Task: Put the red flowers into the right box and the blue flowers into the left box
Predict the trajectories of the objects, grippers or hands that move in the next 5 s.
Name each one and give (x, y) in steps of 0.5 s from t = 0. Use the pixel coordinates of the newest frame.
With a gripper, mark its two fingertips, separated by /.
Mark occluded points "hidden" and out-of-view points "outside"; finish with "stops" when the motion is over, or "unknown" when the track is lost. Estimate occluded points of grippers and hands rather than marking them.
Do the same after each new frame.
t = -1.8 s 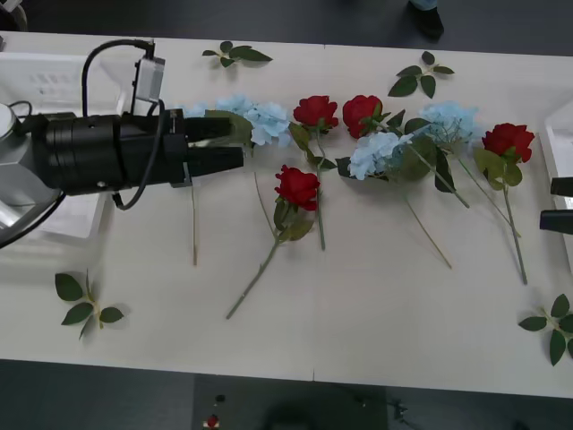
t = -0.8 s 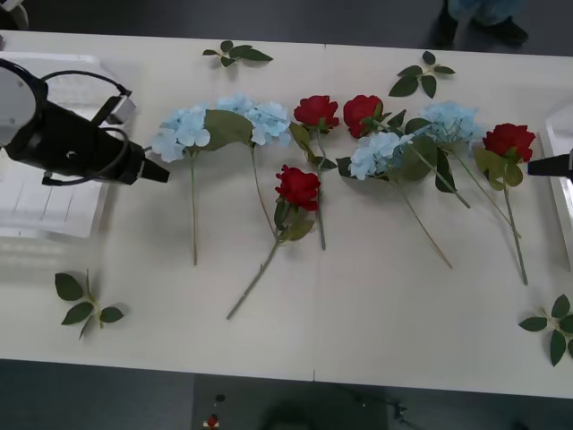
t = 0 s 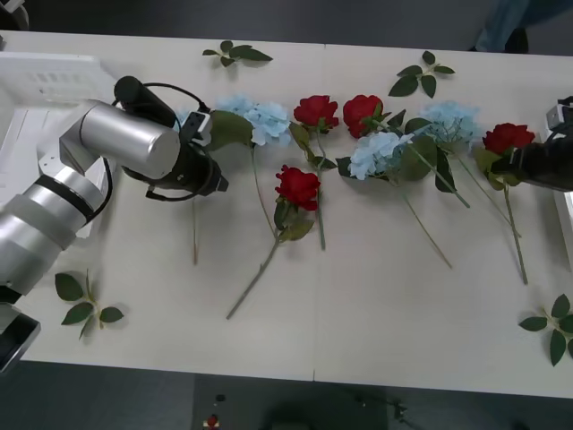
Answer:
blue hydrangea: (196, 156) (203, 151) (189, 127) (69, 38) (13, 98) (34, 133) (40, 138) stops
robot's left gripper: (224, 185)/(184, 173) (214, 188)/(193, 182) (192, 162)/(191, 162) (58, 73)/(58, 73) outside (39, 126)/outside (201, 151)/(155, 133) (279, 165)/(235, 149) (259, 165)/(218, 151) (267, 176)/(227, 158) (274, 182)/(235, 167)
robot's right gripper: (496, 168)/(539, 180) (476, 163)/(516, 178) (496, 168)/(504, 171) (505, 165)/(506, 165) outside outside outside outside (545, 147)/outside (470, 173)/(511, 160) (448, 171)/(488, 162)

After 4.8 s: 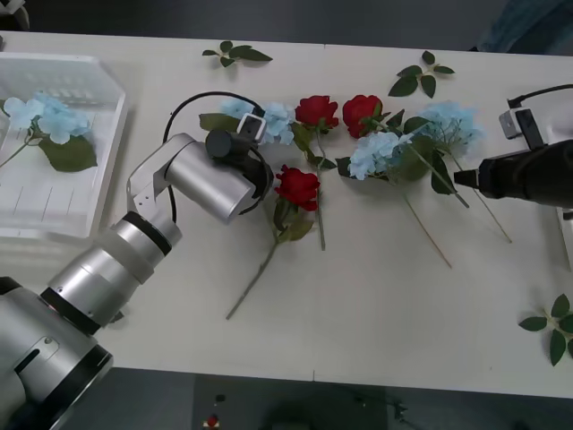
blue hydrangea: (255, 143) (255, 143) (222, 110) (100, 56) hidden hidden hidden (11, 143) stops
blue hydrangea: (452, 155) (449, 156) (447, 157) (457, 146) (491, 105) (503, 100) (475, 90) (395, 71) (338, 58) (313, 56) (306, 59)
robot's left gripper: (270, 177)/(230, 162) (266, 179)/(248, 170) (227, 135)/(227, 134) (38, 87)/(38, 86) outside (93, 133)/(44, 116) (248, 158)/(221, 149) (205, 174)/(201, 141) (295, 163)/(286, 125) (343, 178)/(330, 137) (332, 172)/(329, 155)
robot's right gripper: (458, 177)/(498, 167) (431, 167)/(470, 159) (437, 171)/(457, 168) (452, 160)/(452, 160) (500, 117)/(500, 117) (536, 131)/(536, 131) (473, 122)/(473, 122) (378, 97)/(378, 97) (322, 89)/(322, 89) (291, 84)/(291, 84) (291, 85)/(291, 85)

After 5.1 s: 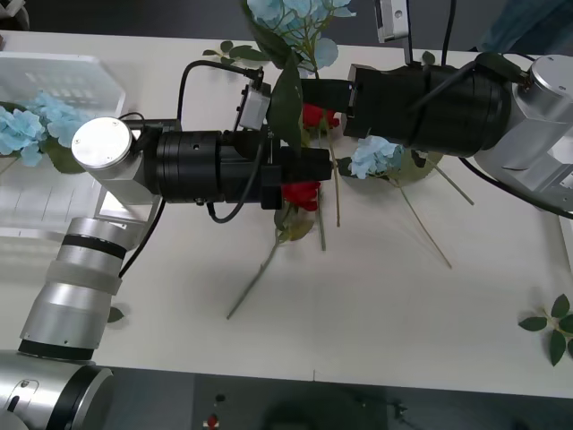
blue hydrangea: (304, 59) (304, 59) (304, 59) (300, 59) (279, 59) (258, 58) (182, 48) (45, 28) (3, 37) (9, 66) (17, 91)
robot's left gripper: (331, 168)/(329, 159) (330, 165)/(328, 154) (311, 190)/(310, 163) (355, 179)/(352, 155) (356, 160)/(356, 160) (352, 154)/(352, 154) (229, 126)/(229, 126) (80, 113)/(80, 113) outside outside outside
robot's right gripper: (291, 85)/(291, 85) (291, 85)/(291, 85) (291, 85)/(291, 85) (291, 85)/(291, 85) (293, 85)/(293, 85) (289, 87)/(295, 82) (288, 89)/(296, 82) (351, 139)/(368, 134) (377, 140)/(409, 147) (398, 96)/(434, 108) (373, 113)/(414, 106)

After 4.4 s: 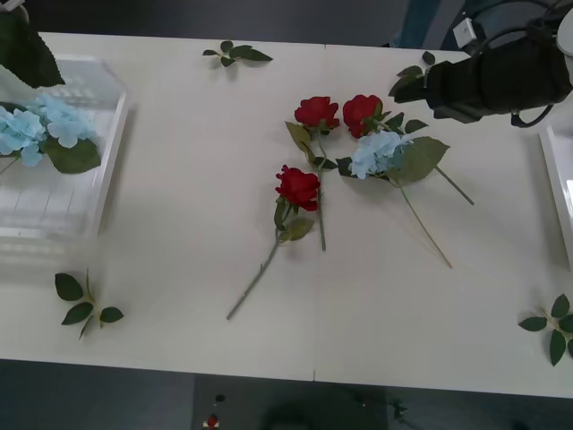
blue hydrangea: (7, 61) (15, 86) (23, 111) (31, 136) stops
blue hydrangea: (395, 176) (396, 176) (397, 177) (397, 177) (400, 176) (400, 177) (399, 180) (401, 184) (403, 179) (407, 166) (411, 153)
red rose: (391, 135) (392, 135) (392, 135) (393, 135) (395, 135) (395, 135) (395, 135) (395, 139) (398, 131) (403, 116) (407, 101)
robot's left gripper: outside outside (16, 152)/outside (179, 145)/(137, 134) (250, 174)/(208, 158) (265, 191)/(226, 169) (264, 223)/(226, 200) (277, 248)/(241, 219) (280, 256)/(247, 224) (295, 251)/(261, 221) (292, 255)/(258, 225)
robot's right gripper: (398, 97)/(433, 112) (379, 111)/(419, 106) (368, 123)/(408, 116) (384, 136)/(421, 125) (398, 131)/(399, 131) (388, 132)/(401, 128) (376, 136)/(416, 122) (380, 138)/(420, 120) (380, 152)/(405, 141) (390, 145)/(390, 145) (394, 110)/(394, 110)

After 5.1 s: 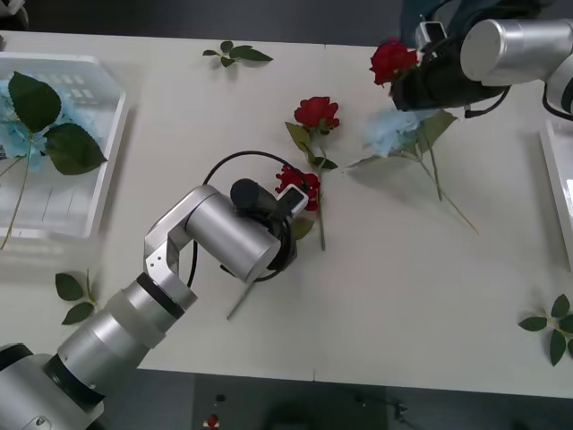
blue hydrangea: (412, 150) (445, 160) (462, 175) (440, 195) (436, 200) stops
red rose: (408, 98) (442, 101) (461, 113) (431, 151) (423, 157) (419, 156) (418, 150) (428, 125) (503, 106) hidden hidden
red rose: (283, 225) (280, 222) (267, 222) (245, 226) (243, 228) (244, 229) (245, 230) (245, 231) (247, 216) (221, 165) (247, 82)
robot's left gripper: (292, 254)/(259, 224) (281, 242)/(276, 237) (268, 236)/(268, 235) (237, 240)/(221, 229) (251, 254)/(216, 227) (272, 244)/(237, 217) (270, 234)/(235, 208) (263, 219)/(246, 206) (265, 208)/(265, 208) (228, 159)/(228, 159) (264, 55)/(264, 55)
robot's right gripper: (404, 100)/(405, 99) (456, 91)/(456, 91) (459, 115)/(460, 115) (423, 145)/(429, 146) (410, 139)/(447, 143) (407, 149)/(445, 147) (410, 150)/(422, 150) (415, 132)/(415, 132) (486, 101)/(486, 101) outside outside

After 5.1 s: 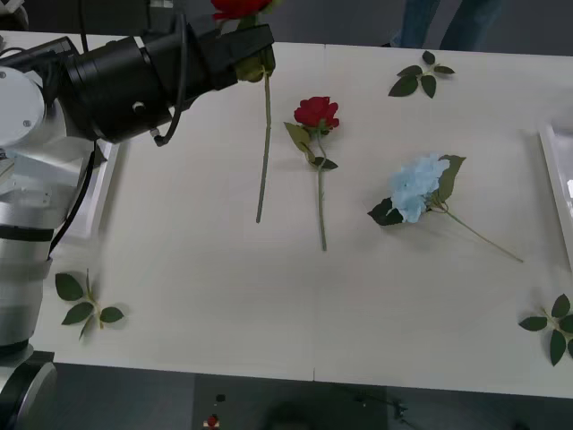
red rose: (255, 64) (287, 42) (347, 61) (357, 49) (354, 36) (364, 37) (372, 51) (369, 57) (368, 60) (376, 47) (377, 49)
robot's left gripper: (267, 32)/(267, 32) outside (375, 29)/(375, 28) outside outside outside (381, 4)/(381, 5) (378, 16)/(378, 16) (376, 14)/(376, 14) outside outside
robot's right gripper: outside outside (571, 80)/outside (521, 121)/(532, 110) (470, 112)/(461, 99) (430, 141)/(418, 124) (396, 143)/(389, 131) (389, 138)/(389, 138) (389, 138)/(389, 138) (389, 137)/(389, 137) (396, 136)/(390, 124)

